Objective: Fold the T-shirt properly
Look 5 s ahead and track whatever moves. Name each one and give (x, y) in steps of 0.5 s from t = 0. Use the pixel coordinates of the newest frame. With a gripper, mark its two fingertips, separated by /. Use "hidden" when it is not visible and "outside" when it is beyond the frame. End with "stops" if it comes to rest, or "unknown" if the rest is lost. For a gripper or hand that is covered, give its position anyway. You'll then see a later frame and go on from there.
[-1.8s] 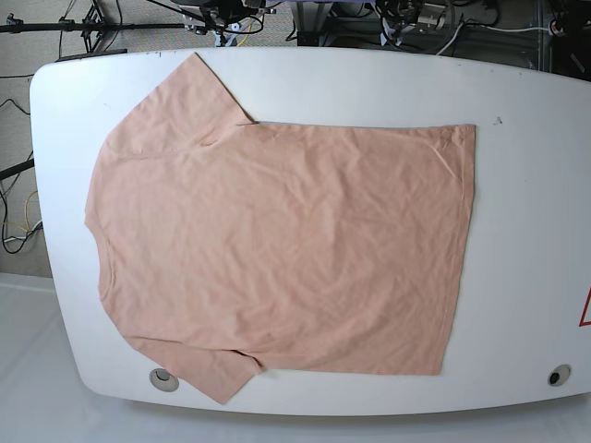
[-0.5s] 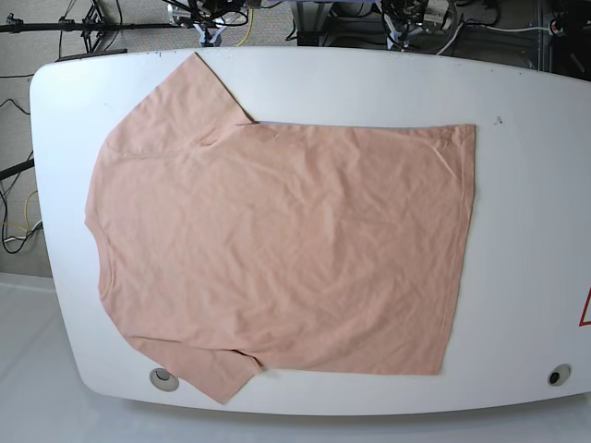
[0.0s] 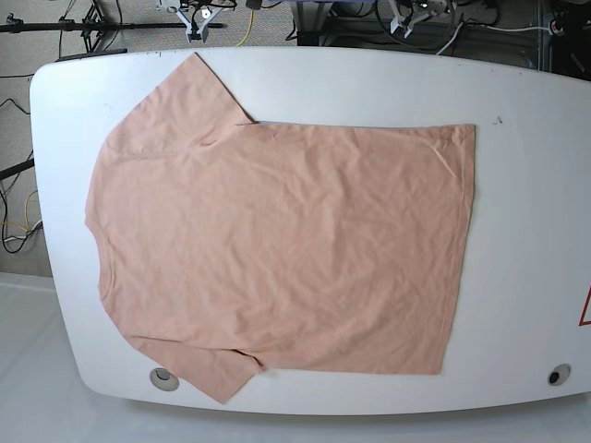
robot's left gripper: outside outside (412, 10)/outside (440, 9)/outside (448, 18)/(425, 3) (447, 28)/(424, 13) (448, 45)/(425, 28) (460, 58)/(438, 37) (454, 61)/(433, 38) (457, 60)/(434, 38) (492, 95)/(465, 76)
robot's right gripper: (229, 3)/(206, 2) (227, 8)/(203, 8) (219, 14)/(195, 15) (205, 11)/(179, 13) (206, 3)/(179, 7) (200, 14)/(174, 15) (156, 37)/(129, 38) (129, 57)/(102, 57) (132, 79)/(105, 81) (126, 74)/(99, 75) (124, 84)/(97, 84)

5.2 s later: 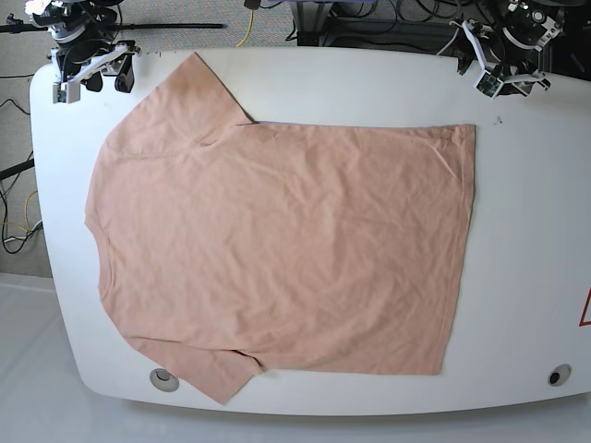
robot's left gripper: (490, 93)/(463, 74) (492, 89)/(465, 71) (491, 92)/(463, 74) (489, 96)/(462, 76) (489, 98)/(461, 79) (487, 104)/(459, 85) (485, 106)/(457, 87) (502, 127)/(472, 111) (498, 122)/(469, 105) stops
robot's right gripper: (126, 91)/(100, 89) (141, 113)/(118, 115) (129, 120)/(107, 120) (135, 110)/(114, 108) (131, 112)/(112, 109) (135, 102)/(115, 98) (154, 99)/(136, 96) (153, 102)/(137, 97) (156, 105)/(142, 99) (172, 102)/(155, 98) (181, 103)/(164, 99)

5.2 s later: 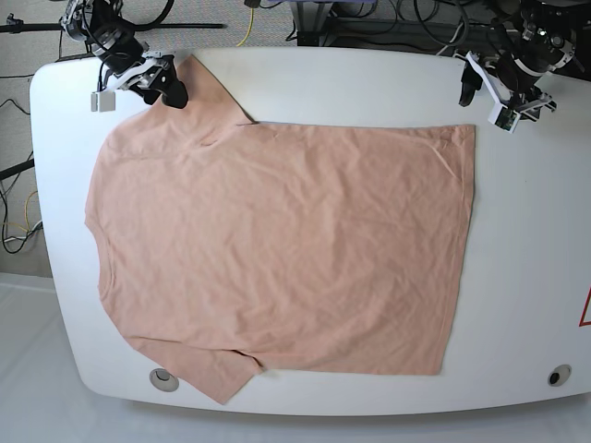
robot's left gripper: (494, 121)/(465, 106) (492, 125)/(462, 111) (493, 127)/(463, 113) (512, 135)/(483, 128) (518, 131)/(493, 130) (497, 133)/(474, 133) (479, 132)/(455, 131) (478, 133)/(455, 133) (469, 138)/(446, 138) (457, 144)/(436, 144) (450, 146)/(431, 145)
robot's right gripper: (182, 103)/(165, 99) (188, 101)/(171, 99) (186, 93)/(181, 92) (184, 91)/(184, 91) stops

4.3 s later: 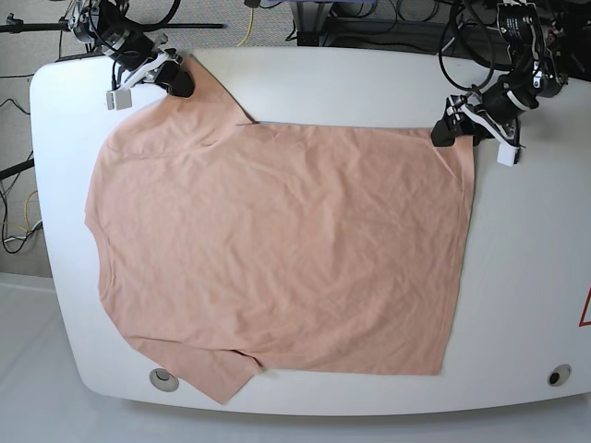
peach T-shirt: (272, 240) (272, 240) (272, 240) (274, 239) (276, 236) (279, 230) (281, 223) (284, 215) (287, 218) (286, 224) (285, 236)
robot's left gripper: (462, 142)/(440, 142) (449, 145)/(429, 144) (446, 143)/(435, 143) (441, 137)/(440, 137) (446, 134)/(445, 134) (451, 121)/(450, 121) (451, 111)/(450, 111) (449, 96)/(448, 96) (454, 114)/(454, 114) (454, 146)/(454, 146) (455, 177)/(454, 177)
robot's right gripper: (187, 93)/(186, 93) (187, 93)/(187, 93) (187, 92)/(187, 92) (188, 92)/(187, 92) (187, 88)/(187, 88) (186, 73)/(186, 73) (186, 70)/(185, 70) (182, 62)/(182, 62) (183, 85)/(183, 85) (178, 116)/(178, 116) (172, 141)/(172, 141)

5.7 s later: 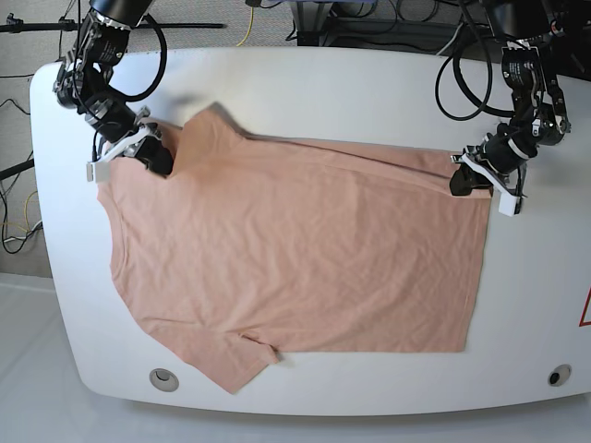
peach T-shirt: (285, 246) (288, 251) (289, 255) stops
robot's left gripper: (459, 195)/(458, 195) (459, 209)/(458, 209) (459, 220)/(459, 220) (461, 225)/(461, 225) (472, 226)/(457, 229) (489, 236)/(465, 239) (493, 255)/(476, 254) (490, 214)/(466, 208) (496, 199)/(465, 190) (505, 191)/(473, 183) (498, 187)/(469, 181)
robot's right gripper: (168, 173)/(168, 173) (166, 201)/(166, 201) (165, 206)/(165, 206) (167, 213)/(167, 212) (168, 222)/(160, 221) (163, 229)/(141, 225) (148, 224)/(139, 224) (128, 217)/(112, 219) (127, 187)/(98, 189) (122, 179)/(91, 181) (131, 179)/(104, 179)

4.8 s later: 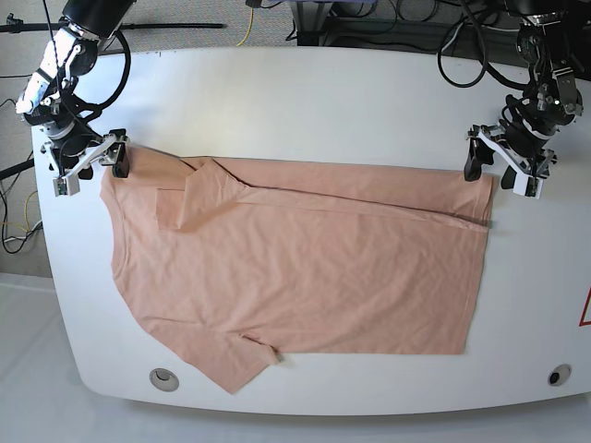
peach T-shirt: (290, 258) (290, 258) (290, 258) (290, 258) (290, 258) (291, 258) (293, 255) (296, 245) (299, 220) (301, 196) (313, 173)
robot's left gripper: (503, 189)/(471, 181) (498, 192)/(469, 186) (502, 189)/(473, 184) (504, 190)/(474, 185) (503, 186)/(473, 182) (490, 193)/(480, 193) (482, 182)/(481, 182) (480, 162)/(478, 162) (482, 143)/(481, 143) (495, 112)/(494, 112) (506, 88)/(504, 88)
robot's right gripper: (124, 177)/(94, 179) (136, 174)/(109, 172) (137, 177)/(110, 176) (142, 177)/(116, 176) (134, 174)/(132, 174) (135, 174)/(133, 173) (135, 172)/(133, 172) (135, 164)/(133, 164) (134, 142)/(132, 142) (134, 103)/(132, 103) (150, 75)/(148, 76)

